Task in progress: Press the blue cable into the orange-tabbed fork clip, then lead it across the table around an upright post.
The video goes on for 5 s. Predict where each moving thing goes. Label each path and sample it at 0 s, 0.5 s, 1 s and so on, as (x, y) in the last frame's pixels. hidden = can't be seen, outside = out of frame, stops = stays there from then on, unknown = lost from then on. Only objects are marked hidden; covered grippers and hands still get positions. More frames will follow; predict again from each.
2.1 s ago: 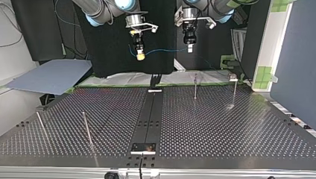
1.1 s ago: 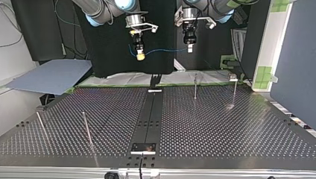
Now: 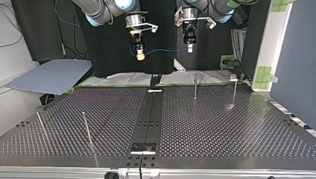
blue cable: (173, 50) (173, 50) (173, 50) (173, 50) (173, 48) (173, 47) (175, 44) (173, 46) (171, 47) (174, 54) (175, 62)
robot's left gripper: (190, 52) (190, 52) (190, 52) (190, 52) (189, 48) (189, 48) (189, 48) (187, 46) (184, 47) (189, 53) (193, 59)
robot's right gripper: (141, 57) (141, 57) (141, 57) (141, 57) (141, 57) (141, 56) (145, 43) (143, 45) (144, 58) (146, 67) (146, 69)

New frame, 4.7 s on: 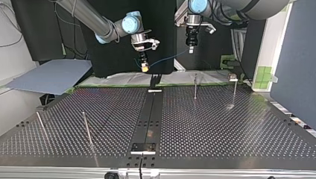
blue cable: (174, 56) (175, 66) (177, 70) (177, 72) (176, 73) (175, 73) (174, 74) (173, 75) (170, 78) (169, 81) (169, 81)
robot's left gripper: (191, 52) (195, 64) (205, 72) (211, 75) (210, 75) (208, 78) (209, 81) (209, 85) (210, 86) (208, 88) (211, 91)
robot's right gripper: (146, 68) (146, 70) (146, 73) (145, 74) (141, 72) (140, 72) (139, 74) (137, 80) (129, 87) (126, 89) (127, 89)

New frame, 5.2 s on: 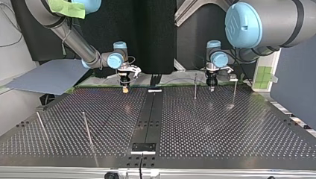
robot's left gripper: (212, 90) (209, 82) (206, 71) (204, 70) (205, 74) (201, 72) (198, 71) (199, 71) (195, 72) (190, 77) (185, 78)

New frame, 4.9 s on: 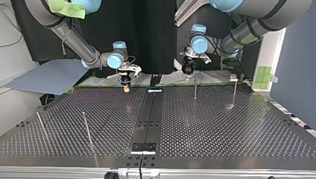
blue cable: (170, 84) (170, 84) (170, 85) (170, 85) (169, 88) (169, 90) (167, 95) (164, 102) (158, 107) (150, 113) (143, 119)
robot's left gripper: (186, 78) (185, 81) (184, 83) (184, 84) (184, 84) (183, 86) (182, 93) (179, 99) (171, 104) (163, 111) (155, 121)
robot's right gripper: (128, 88) (128, 88) (128, 88) (128, 88) (129, 88) (127, 91) (125, 98) (122, 108) (116, 118) (105, 129) (93, 133)

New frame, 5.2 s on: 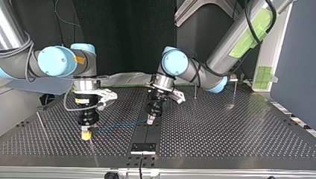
blue cable: (140, 122) (134, 125) (129, 126) (124, 126) (119, 127) (117, 127) (116, 127) (115, 126) (112, 125) (111, 126) (110, 129)
robot's left gripper: (151, 123) (144, 128) (139, 128) (132, 133) (126, 129) (128, 129) (133, 124) (136, 123) (139, 123) stops
robot's right gripper: (89, 133) (80, 134) (73, 135) (63, 136) (57, 134) (62, 126) (69, 117) (78, 111) (82, 107) (85, 103) (86, 100)

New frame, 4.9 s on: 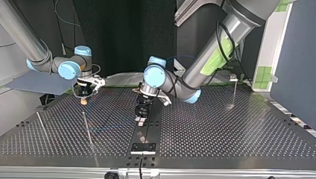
blue cable: (110, 129) (110, 129) (108, 129) (104, 132) (97, 126) (95, 127) (93, 126) (92, 126) stops
robot's left gripper: (139, 123) (139, 123) (140, 121) (141, 122) (142, 122) (141, 119) (139, 117) (135, 112) (131, 112) (122, 107) (113, 112)
robot's right gripper: (86, 100) (86, 99) (86, 95) (88, 88) (86, 82) (89, 75) (92, 68) stops

